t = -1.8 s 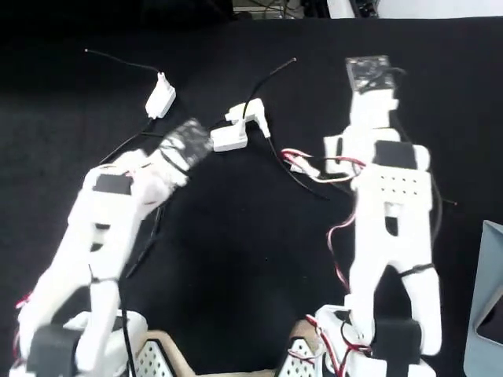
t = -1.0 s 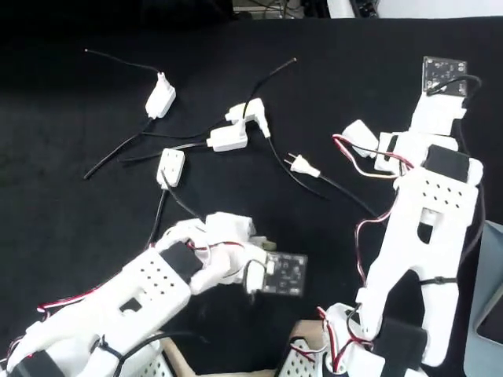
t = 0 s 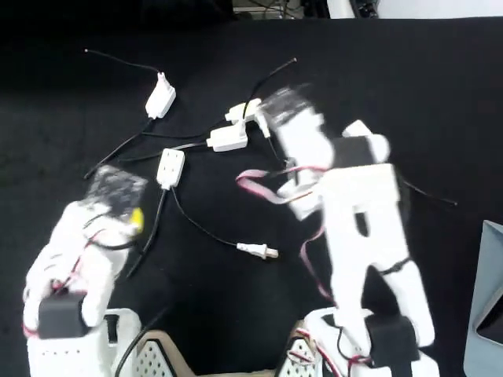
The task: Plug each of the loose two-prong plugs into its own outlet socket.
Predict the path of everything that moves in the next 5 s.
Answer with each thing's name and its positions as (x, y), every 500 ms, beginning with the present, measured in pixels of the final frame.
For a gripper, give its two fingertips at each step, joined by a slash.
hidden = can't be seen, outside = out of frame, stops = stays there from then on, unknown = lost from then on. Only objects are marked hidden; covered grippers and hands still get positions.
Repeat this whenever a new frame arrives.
left gripper: (112, 204)/(138, 209) (106, 217)/(131, 221) (100, 230)/(123, 234) (96, 238)/(119, 241) (98, 237)/(122, 241) (107, 227)/(131, 231) (120, 195)/(147, 199) (157, 191)/(178, 204) (174, 187)/(192, 210) (168, 186)/(189, 207) (174, 187)/(197, 211)
right gripper: (320, 169)/(306, 176) (297, 198)/(285, 208) (274, 227)/(264, 241) (260, 245)/(252, 258) (254, 240)/(249, 249) (234, 218)/(229, 225) (214, 216)/(209, 224) (197, 211)/(192, 219) (194, 212)/(189, 220) (192, 211)/(187, 219) (199, 215)/(193, 223)

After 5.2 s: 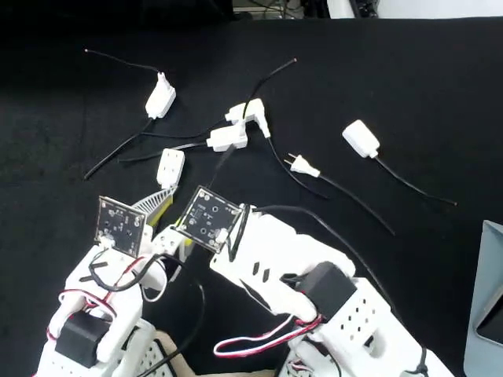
white outlet socket with black cord: (171, 168) (171, 168) (171, 168) (171, 168) hidden hidden hidden (185, 244) stops
left gripper: (177, 187)/(200, 212) (144, 177)/(170, 181) (145, 169)/(181, 176) (155, 168)/(192, 173) (164, 185)/(196, 192) (174, 205)/(199, 216) (180, 222)/(201, 236) (162, 218)/(191, 230) (108, 200)/(146, 202) (88, 200)/(129, 196) (89, 201)/(130, 198)
right gripper: (201, 217)/(196, 225) (245, 203)/(239, 210) (255, 198)/(248, 204) (255, 198)/(248, 204) (255, 198)/(248, 204) (256, 198)/(249, 205) (257, 199)/(250, 205) (254, 202)/(247, 209) (212, 220)/(206, 227) (191, 230)/(185, 237) (195, 229)/(189, 236)

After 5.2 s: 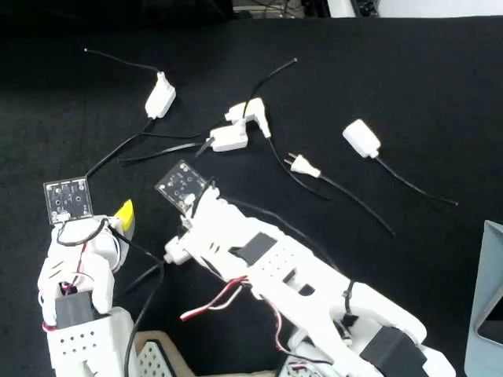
white two-prong plug with black cord: hidden hidden hidden (196, 229) (203, 226) (203, 229) (206, 234) (209, 237) hidden hidden hidden
white outlet socket with black cord: (184, 244) (186, 247) (189, 251) (193, 255) (201, 257) stops
left gripper: (89, 202)/(130, 200) (89, 202)/(130, 200) (89, 202)/(130, 200) (89, 202)/(130, 200) (89, 202)/(130, 200) (116, 192)/(161, 191) (145, 196)/(190, 202) (148, 201)/(192, 208) (114, 202)/(157, 199) (80, 203)/(122, 190) (73, 203)/(115, 188)
right gripper: (197, 229)/(191, 236) (193, 227)/(187, 234) (197, 228)/(190, 235) (200, 228)/(193, 235) (209, 225)/(201, 232) (209, 227)/(201, 234) (210, 230)/(202, 237) (213, 232)/(205, 239) (217, 232)/(209, 239) stops

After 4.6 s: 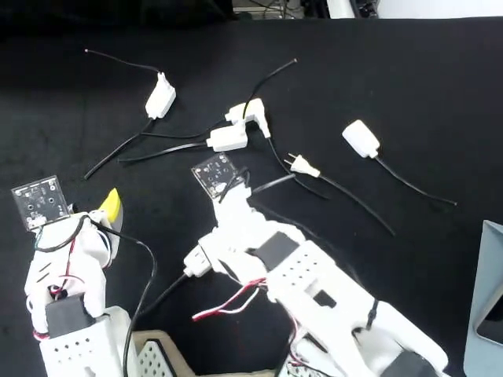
white two-prong plug with black cord: hidden hidden (214, 234) (213, 234) (212, 233) (218, 239) (214, 237) (210, 236) (211, 241) (213, 245) (215, 250)
right gripper: (222, 232)/(215, 240) (221, 233)/(213, 240) (220, 233)/(212, 240) (218, 233)/(210, 240) (217, 233)/(209, 240) (222, 237)/(215, 244) (218, 236)/(211, 243) (215, 236)/(207, 243) (216, 240)/(208, 247) (218, 243)/(210, 251) (219, 248)/(211, 255)

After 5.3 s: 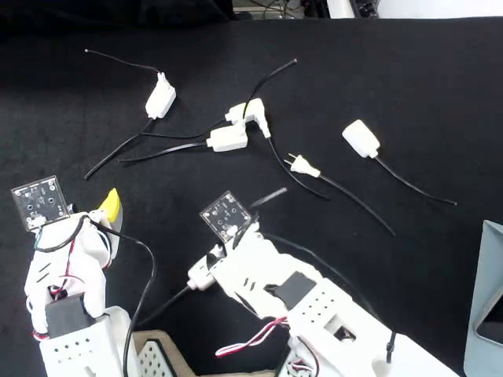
white two-prong plug with black cord: (218, 256) (213, 229) (210, 197) (214, 152) (217, 156) stops
white outlet socket with black cord: (207, 270) (209, 248) (211, 219) (210, 176) (215, 177) stops
right gripper: (222, 254)/(214, 261) (218, 228)/(210, 235) (216, 197)/(208, 204) (232, 154)/(222, 160) (293, 171)/(276, 174) (324, 168)/(307, 156) (312, 174)/(298, 159) (313, 171)/(302, 160) (313, 163)/(304, 154) (318, 149)/(311, 141) (355, 127)/(348, 121)

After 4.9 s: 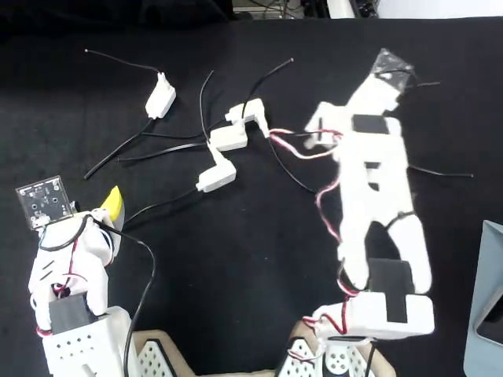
white outlet socket with black cord: hidden (360, 140) (355, 167) (351, 195) (351, 196) (336, 202) (303, 218) (293, 228) stops
left gripper: (75, 201)/(117, 185) (75, 201)/(117, 185) (75, 201)/(118, 185) (82, 199)/(125, 185) (94, 197)/(136, 187) (96, 199)/(138, 188) (97, 198)/(140, 189) (102, 196)/(145, 192) (174, 214)/(212, 232) (215, 219)/(248, 239) (256, 224)/(284, 246)
right gripper: (343, 130)/(336, 123) (382, 128)/(375, 121) (383, 149)/(375, 145) (375, 167)/(366, 165) (380, 174)/(370, 172) (365, 192)/(356, 191) (333, 198)/(323, 198) (314, 193)/(304, 195) (375, 198)/(365, 196) (388, 207)/(379, 205) (400, 216)/(392, 213)

